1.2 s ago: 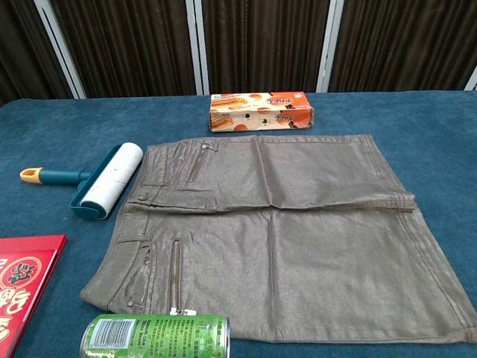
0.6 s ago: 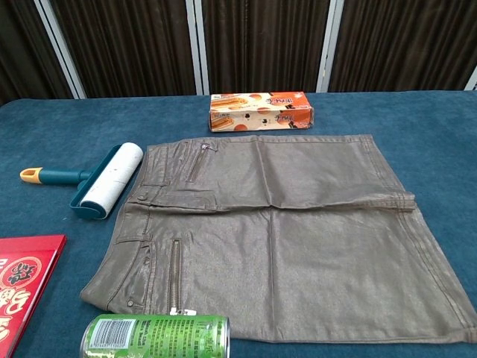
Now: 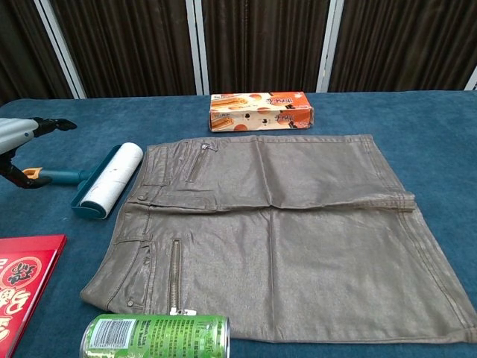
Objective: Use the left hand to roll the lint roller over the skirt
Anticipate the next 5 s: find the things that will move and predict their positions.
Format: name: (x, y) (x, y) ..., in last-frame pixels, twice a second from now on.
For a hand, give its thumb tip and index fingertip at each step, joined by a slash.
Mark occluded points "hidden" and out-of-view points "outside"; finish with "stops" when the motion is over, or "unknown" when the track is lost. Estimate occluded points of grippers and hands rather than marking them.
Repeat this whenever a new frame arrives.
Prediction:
teal and white lint roller: (95, 180) (95, 180) (97, 180) (105, 166) (130, 135) (209, 128) (256, 177) (221, 181) (172, 173) (153, 165) (228, 191)
five-fingered robot hand: (50, 180)/(76, 126) (69, 187)/(91, 146) (76, 185)/(89, 161) (82, 170)/(90, 154) (104, 137)/(113, 121) (181, 120)/(194, 106) (230, 160)/(243, 149) (194, 168)/(208, 157) (144, 165)/(160, 154) (126, 156)/(142, 146) (200, 177)/(218, 166)

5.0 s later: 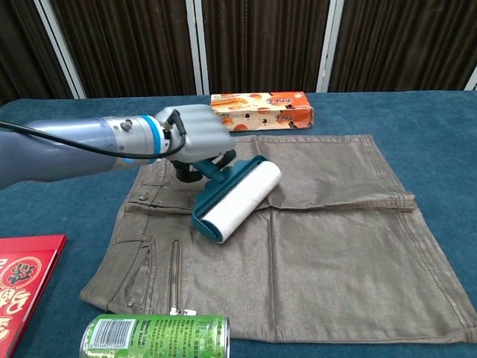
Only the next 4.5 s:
teal and white lint roller: (228, 191) (282, 209) (232, 195) (176, 179) (176, 180) (242, 207) (248, 209) (184, 186) (123, 169) (90, 174)
five-fingered robot hand: (200, 177)/(218, 166) (253, 189)/(269, 179) (204, 181)/(220, 171) (149, 169)/(166, 159) (151, 168)/(167, 159) (215, 189)/(232, 179) (220, 191)/(237, 182) (156, 175)/(173, 165) (98, 166)/(113, 155) (54, 173)/(82, 151)

